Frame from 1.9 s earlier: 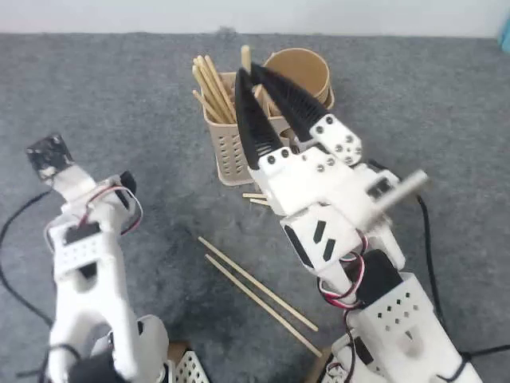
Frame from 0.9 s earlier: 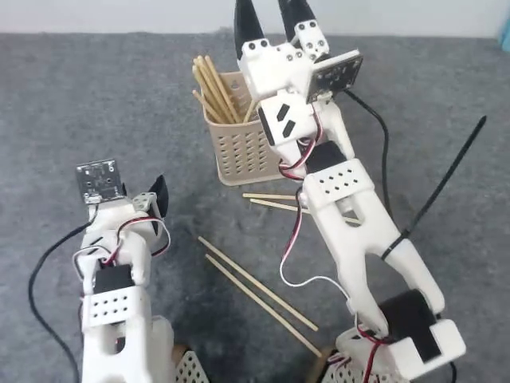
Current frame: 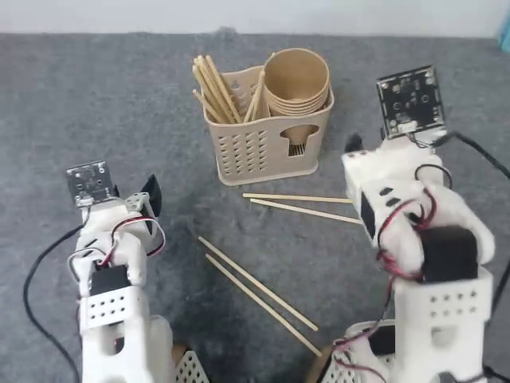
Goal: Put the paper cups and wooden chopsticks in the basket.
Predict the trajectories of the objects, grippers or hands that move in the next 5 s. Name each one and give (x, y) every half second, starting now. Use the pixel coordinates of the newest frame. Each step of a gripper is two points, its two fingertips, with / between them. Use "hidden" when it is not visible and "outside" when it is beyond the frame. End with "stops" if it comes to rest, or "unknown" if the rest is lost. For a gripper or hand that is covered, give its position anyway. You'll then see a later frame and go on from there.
wooden chopstick: (311, 199) (311, 199) (310, 198) (308, 198) (308, 205) (325, 248) (324, 274) (324, 274) (323, 273) (321, 270) (299, 220)
wooden chopstick: (317, 213) (317, 213) (317, 214) (318, 215) (318, 229) (317, 231) (317, 231) (317, 231) (316, 227) stops
left gripper: (115, 184)/(153, 174) (115, 188)/(154, 179) (115, 188)/(154, 179) (115, 188)/(154, 179) (115, 188)/(154, 179) (115, 188)/(154, 179) (115, 188)/(154, 179) (107, 188)/(146, 176) stops
right gripper: (353, 134)/(388, 128) (360, 203)/(392, 194) (355, 209)/(383, 196) (350, 215)/(374, 199) (347, 232)/(367, 213) (369, 271)/(378, 243) (351, 281)/(360, 254) (297, 265)/(314, 246) (278, 254)/(288, 246) (273, 241)/(279, 236) (258, 173)/(268, 167)

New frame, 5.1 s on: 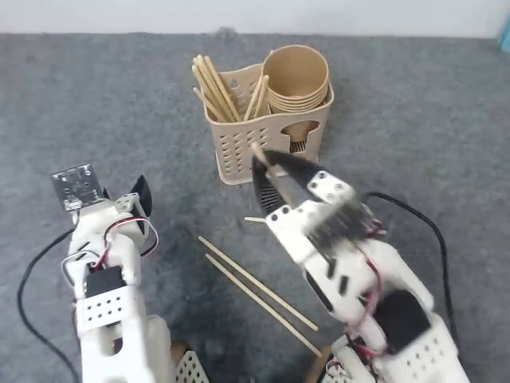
wooden chopstick: (255, 118) (255, 118) (256, 120) (258, 124) (259, 128) stops
wooden chopstick: (293, 207) (261, 108) (242, 60) (243, 90) (245, 119) (245, 137) stops
wooden chopstick: (316, 226) (316, 226) (316, 226) (316, 226) (316, 226) (316, 226) (315, 226) (315, 236) (314, 247) (301, 206) (273, 113)
left gripper: (104, 188)/(143, 175) (104, 188)/(143, 175) (104, 187)/(143, 175) (104, 187)/(143, 175) (104, 187)/(143, 175) (101, 188)/(137, 175) (95, 190)/(128, 175) (95, 190)/(128, 174) (95, 189)/(128, 174) (104, 188)/(140, 176) (126, 186)/(165, 182)
right gripper: (255, 156)/(265, 151) (231, 63)/(244, 58) (226, 35)/(243, 29) (250, 106)/(271, 95) (274, 177)/(299, 161) (280, 231)/(306, 211) (270, 244)/(291, 223) (273, 233)/(286, 220) (269, 217)/(275, 212) (260, 172)/(268, 168) (260, 98)/(273, 94)

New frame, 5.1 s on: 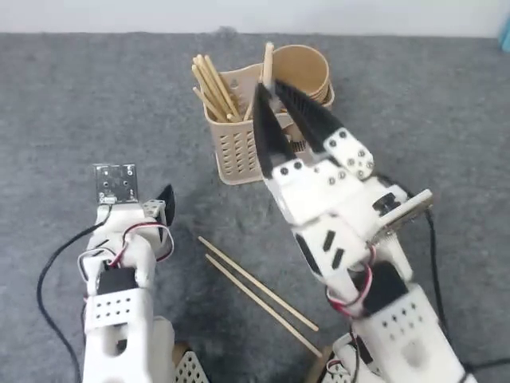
wooden chopstick: (267, 94) (246, 56) (231, 111) stops
wooden chopstick: (258, 283) (258, 283) (258, 283) (258, 283) (258, 283) (258, 283) (258, 283) (258, 283) (258, 283) (258, 283) (241, 297)
wooden chopstick: (263, 305) (263, 305) (263, 305) (263, 305) (263, 305) (263, 305) (263, 305) (263, 305) (263, 305) (264, 307) (245, 315)
left gripper: (131, 186)/(171, 184) (131, 184)/(171, 181) (134, 190)/(174, 188) (152, 205)/(191, 205) (182, 224)/(218, 227) (198, 247)/(231, 257) (196, 256)/(229, 269) (192, 251)/(227, 257) (191, 256)/(225, 259) (203, 256)/(221, 257) (209, 254)/(217, 254)
right gripper: (260, 83)/(274, 80) (234, 0)/(245, 0) (252, 53)/(289, 46) (288, 170)/(326, 163) (313, 248)/(348, 239) (322, 254)/(356, 245) (321, 255)/(355, 246) (321, 256)/(355, 246) stops

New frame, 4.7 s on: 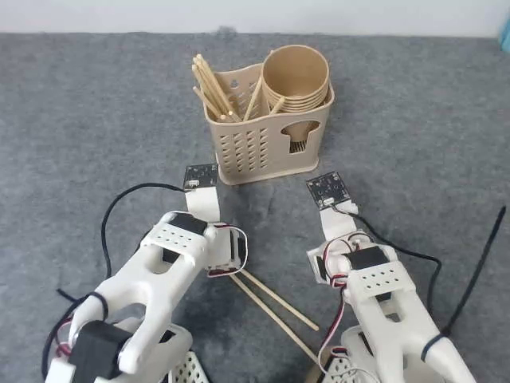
wooden chopstick: (258, 283) (229, 305) (205, 295) (185, 264) (164, 232) (160, 226) stops
wooden chopstick: (265, 309) (231, 319) (198, 297) (168, 252) (138, 208) (162, 156) (199, 101) (232, 71) (243, 129) (245, 135) (245, 135)
left gripper: (209, 255)/(218, 255) (209, 252)/(216, 252) (190, 225)/(196, 225) (159, 181)/(164, 181) (127, 136)/(132, 136) (150, 88)/(156, 88) (188, 39)/(194, 39) (213, 0)/(227, 0) (158, 9)/(202, 6) (22, 68)/(68, 54) (77, 167)/(111, 154)

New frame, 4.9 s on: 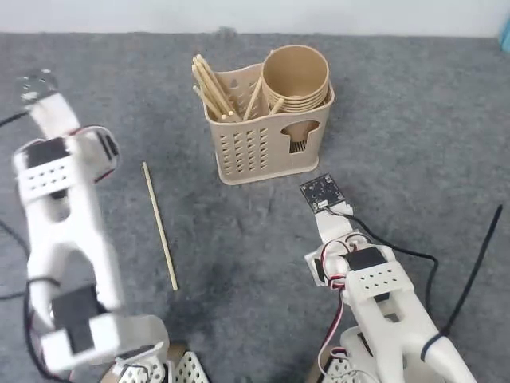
wooden chopstick: (160, 226) (161, 225) (161, 225) (164, 225) (158, 203) (128, 107) (164, 43) (212, 63) (223, 90) (229, 114) (229, 114)
left gripper: (72, 166)/(107, 152) (97, 171)/(130, 158) (123, 175)/(153, 164) (135, 173)/(152, 166) (126, 146)/(131, 144) (79, 57)/(85, 55) (120, 0)/(127, 0) (188, 0)/(195, 0) (164, 21)/(194, 19) (102, 54)/(171, 50) (98, 127)/(108, 125)
right gripper: (319, 261)/(351, 247) (319, 261)/(351, 247) (319, 261)/(351, 247) (319, 261)/(351, 247) (319, 261)/(351, 247) (319, 261)/(351, 247) (319, 261)/(351, 247) (319, 261)/(351, 247) (320, 261)/(351, 248) (322, 260)/(351, 249) (362, 225)/(372, 223)

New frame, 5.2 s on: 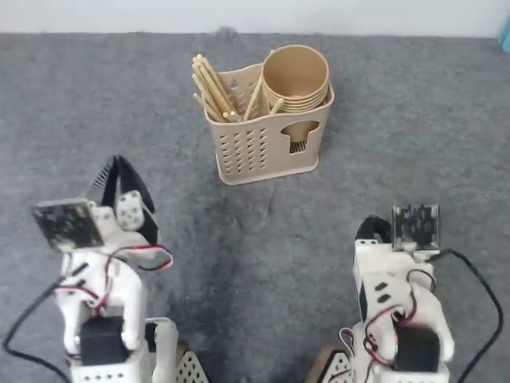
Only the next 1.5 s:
left gripper: (114, 156)/(120, 155) (143, 191)/(147, 190) (149, 225)/(153, 224) (150, 231)/(155, 231)
right gripper: (370, 216)/(375, 216) (355, 255)/(361, 254) (354, 263)/(360, 262) (354, 265)/(359, 264)

